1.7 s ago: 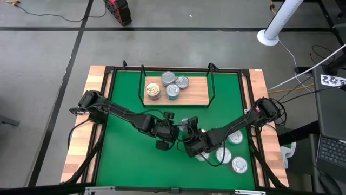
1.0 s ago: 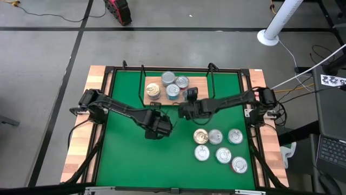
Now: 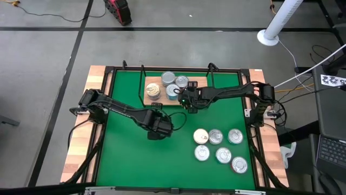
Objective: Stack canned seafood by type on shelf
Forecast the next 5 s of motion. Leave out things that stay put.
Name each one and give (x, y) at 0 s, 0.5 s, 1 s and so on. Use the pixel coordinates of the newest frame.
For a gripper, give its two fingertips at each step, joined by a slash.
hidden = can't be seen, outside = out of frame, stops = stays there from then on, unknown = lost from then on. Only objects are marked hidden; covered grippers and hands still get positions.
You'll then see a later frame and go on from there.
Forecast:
gold-lidded can: (201, 136) (201, 136) (201, 136) (201, 136) (201, 136) (201, 135) (201, 133) (198, 129) (198, 125) (197, 128) (197, 129)
robot's left gripper: (160, 118)/(159, 120) (165, 121)/(165, 122) (184, 130)/(184, 132) (193, 142)/(191, 147) (197, 144)/(195, 148) (197, 139)/(194, 143) (196, 136)/(195, 137) (196, 136)/(196, 136) (197, 132)/(197, 132) stops
robot's right gripper: (188, 100)/(188, 92) (189, 103)/(189, 94) (205, 125)/(205, 115) (210, 141)/(211, 130) (208, 152)/(208, 141) (207, 153)/(206, 142) (205, 150)/(204, 141) (204, 146)/(203, 137) (202, 142)/(202, 134) (202, 141)/(201, 133) (201, 139)/(201, 131)

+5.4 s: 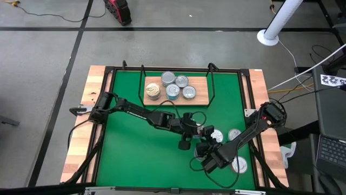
gold-lidded can: (197, 131) (196, 132) (196, 133) (188, 129) (170, 112) (158, 95) (154, 91) (154, 90) (154, 90) hidden hidden
robot's left gripper: (198, 134)/(198, 134) (199, 137)/(199, 137) (199, 138)/(199, 138) (187, 129)/(186, 134) (161, 104)/(162, 110) (156, 98)/(157, 104) (156, 98)/(157, 104) (157, 99)/(157, 104) (156, 92)/(156, 97) (155, 91)/(156, 96) (153, 90)/(154, 94)
robot's right gripper: (201, 139)/(200, 131) (201, 138)/(200, 130) (201, 138)/(201, 132) (197, 136)/(196, 130) (169, 112)/(168, 107) (158, 91)/(157, 85) (155, 90)/(154, 85) stops

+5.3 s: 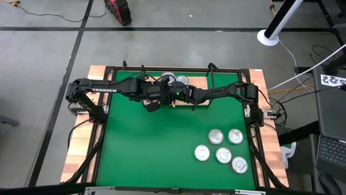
robot's left gripper: (152, 89)/(154, 93) (152, 89)/(154, 93) (149, 92)/(149, 92) (157, 96)/(157, 96) (156, 93)/(156, 93) (155, 92)/(155, 92) (152, 91)/(152, 91) (152, 91)/(152, 91) (154, 93)/(154, 93) (155, 90)/(156, 91) (153, 91)/(153, 91)

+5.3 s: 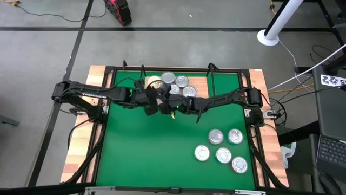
short silver can: (202, 153) (202, 153) (202, 153) (202, 153) (202, 153) (199, 149) (195, 135) (191, 124) (187, 122) (185, 117) (184, 106)
robot's left gripper: (154, 94)/(154, 94) (161, 109)/(161, 109) (165, 130)/(165, 130) (169, 137)/(169, 137) (169, 138)/(169, 138) (169, 138)/(169, 138) (169, 138)/(169, 138) (169, 138)/(169, 138) (167, 131)/(167, 131) (164, 128)/(164, 128) (163, 128)/(163, 128)
robot's right gripper: (158, 96)/(157, 89) (172, 111)/(170, 104) (194, 152)/(191, 143) (205, 169)/(202, 159) (208, 164)/(205, 156) (204, 157)/(203, 153) (196, 142)/(196, 142) (193, 129)/(193, 129) (191, 128)/(191, 128) (186, 124)/(186, 124) (190, 109)/(190, 109)

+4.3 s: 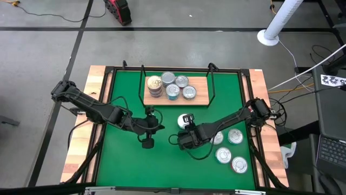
short silver can: (185, 121) (184, 110) (184, 99) hidden hidden hidden hidden hidden (190, 90) stops
robot's right gripper: (187, 127)/(187, 127) (187, 115)/(187, 115) (191, 102)/(191, 102) (190, 96)/(190, 96) (190, 96)/(190, 96) (190, 95)/(190, 94) (194, 93)/(194, 89) (206, 112)/(206, 107) (221, 151)/(221, 146) (218, 145)/(218, 141) (215, 142)/(215, 138)

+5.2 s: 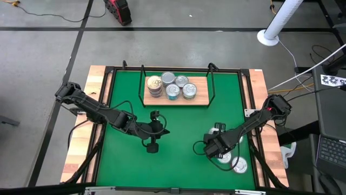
short silver can: (216, 134) (216, 133) (212, 131) (205, 131) (199, 130) (194, 130) (187, 131) (183, 131) stops
robot's left gripper: (170, 133)/(170, 133) (170, 133)/(170, 133) (170, 133)/(170, 133) (170, 133)/(170, 133) (170, 133)/(170, 133) (175, 133)/(174, 137) (182, 135)/(178, 142) (183, 133)/(179, 139) stops
robot's right gripper: (215, 142)/(216, 138) (215, 140)/(215, 140) (213, 137)/(213, 137) (206, 138)/(206, 138) (197, 136)/(197, 136) (193, 135)/(193, 135) (186, 137)/(186, 137) (184, 137)/(184, 137) stops

